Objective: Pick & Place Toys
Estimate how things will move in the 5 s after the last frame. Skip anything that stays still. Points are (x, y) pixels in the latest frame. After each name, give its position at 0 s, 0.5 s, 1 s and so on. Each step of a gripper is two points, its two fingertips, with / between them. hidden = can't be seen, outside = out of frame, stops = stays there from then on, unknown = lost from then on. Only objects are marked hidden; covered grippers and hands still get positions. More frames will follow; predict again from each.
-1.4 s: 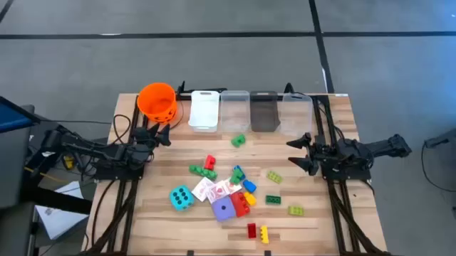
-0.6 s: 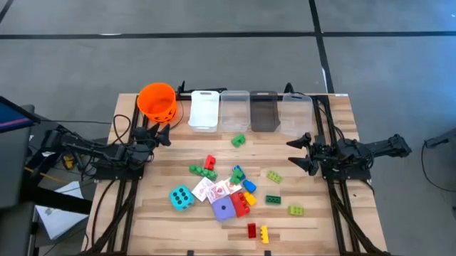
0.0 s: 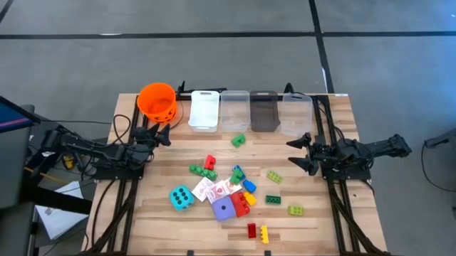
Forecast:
robot's left gripper: (160, 123)/(170, 124) (160, 123)/(170, 124) (180, 135)/(183, 137) (184, 140)/(180, 142) (184, 140)/(179, 141) (184, 140)/(180, 142) (185, 139)/(182, 139) (186, 139)/(184, 138) (188, 146)/(184, 145) stops
robot's right gripper: (288, 158)/(286, 144) (288, 158)/(286, 144) (288, 158)/(287, 143) (292, 150)/(288, 140) (300, 140)/(292, 135) (297, 132)/(293, 129) (289, 146)/(289, 138) (289, 154)/(287, 140) (265, 157)/(269, 140) (269, 178)/(279, 165) (271, 185)/(282, 173)

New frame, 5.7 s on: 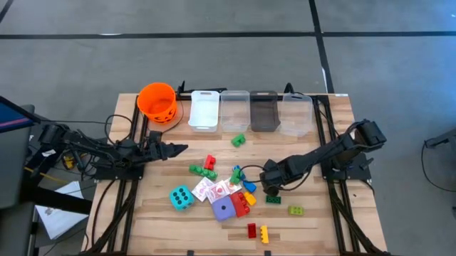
robot's right gripper: (270, 187)/(280, 174) (265, 184)/(273, 170) (264, 181)/(272, 167) (266, 179)/(271, 169) (268, 179)/(274, 169) (270, 177)/(273, 171) (264, 174)/(267, 169) (251, 135)/(256, 131) (257, 101)/(263, 98) (269, 92)/(275, 89) (282, 92)/(288, 90)

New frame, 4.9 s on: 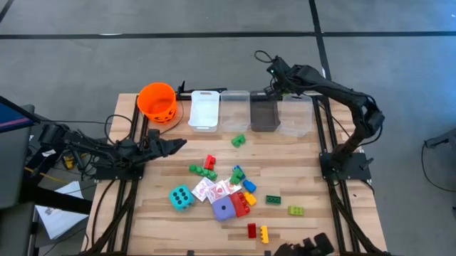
robot's left gripper: (187, 141)/(183, 140) (187, 141)/(183, 140) (187, 141)/(183, 140) (187, 141)/(183, 140) (187, 139)/(184, 144) (202, 144)/(202, 158) (211, 151)/(213, 166) (218, 160)/(223, 172) (206, 151)/(215, 159) (197, 151)/(208, 157) (203, 155)/(214, 162)
robot's right gripper: (279, 88)/(285, 85) (286, 102)/(291, 99) (287, 106)/(298, 101) (266, 104)/(275, 99) (261, 151)/(265, 141) (265, 167)/(268, 156) (276, 176)/(278, 162) (280, 182)/(281, 167) stops

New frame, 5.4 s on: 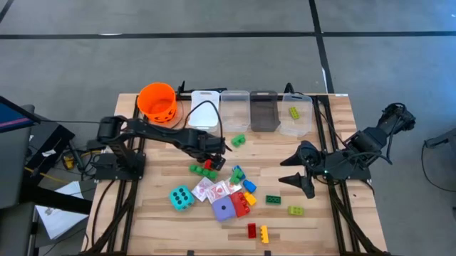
robot's left gripper: (203, 158)/(215, 164) (205, 160)/(217, 166) (205, 161)/(216, 167) (209, 164)/(212, 166) (216, 151)/(216, 151) (212, 156)/(214, 157) (216, 158)/(222, 163) (221, 157)/(228, 166) (215, 159)/(223, 168) (208, 154)/(218, 163) (211, 156)/(221, 165)

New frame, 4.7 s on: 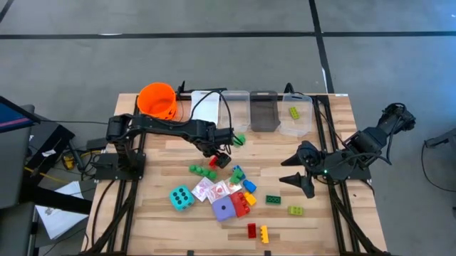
small red block: (214, 161) (215, 161) (215, 161) (214, 161) hidden (202, 104) (199, 90) (209, 106) hidden hidden (214, 114)
robot's left gripper: (210, 153)/(221, 162) (210, 157)/(220, 166) (211, 159)/(219, 166) (209, 162)/(215, 167) (218, 151)/(222, 155) (197, 98)/(202, 102) (197, 93)/(202, 96) (203, 104)/(210, 108) (216, 120)/(223, 125) (233, 146)/(235, 160) (215, 145)/(221, 155)
robot's right gripper: (280, 179)/(281, 165) (280, 179)/(281, 165) (280, 179)/(281, 165) (280, 179)/(281, 165) (279, 178)/(281, 164) (270, 161)/(275, 150) (255, 154)/(261, 144) (249, 139)/(255, 125) (255, 135)/(261, 121) (247, 145)/(254, 134) (249, 147)/(255, 135)

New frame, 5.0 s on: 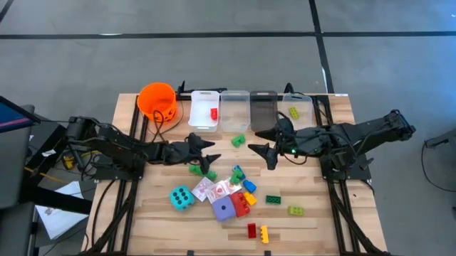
purple die: (224, 208) (224, 208) (224, 208) (224, 208) (224, 208) (224, 208) (224, 208) (224, 208) (225, 204) (227, 195) (229, 183)
pink and white cards: (216, 189) (216, 189) (216, 189) (216, 189) (216, 189) (216, 189) (216, 189) (216, 189) (217, 187) (216, 182) (214, 177)
small green block: (236, 176) (236, 176) (236, 176) (236, 176) (236, 176) (236, 176) (236, 176) (236, 176) (236, 175) (237, 172) (237, 167)
robot's left gripper: (215, 145)/(221, 155) (221, 164)/(221, 177) (217, 179)/(215, 192) (201, 180)/(198, 195) (188, 189)/(186, 200) (207, 207)/(207, 215) (228, 216)/(228, 217) (227, 228)/(227, 228) (224, 219)/(224, 219) (230, 194)/(230, 194) (234, 186)/(234, 186)
robot's right gripper: (249, 147)/(255, 135) (257, 166)/(260, 153) (262, 179)/(264, 165) (254, 191)/(254, 176) (243, 196)/(240, 180) (241, 183)/(242, 170) (242, 181)/(243, 170) (250, 186)/(251, 173) stops

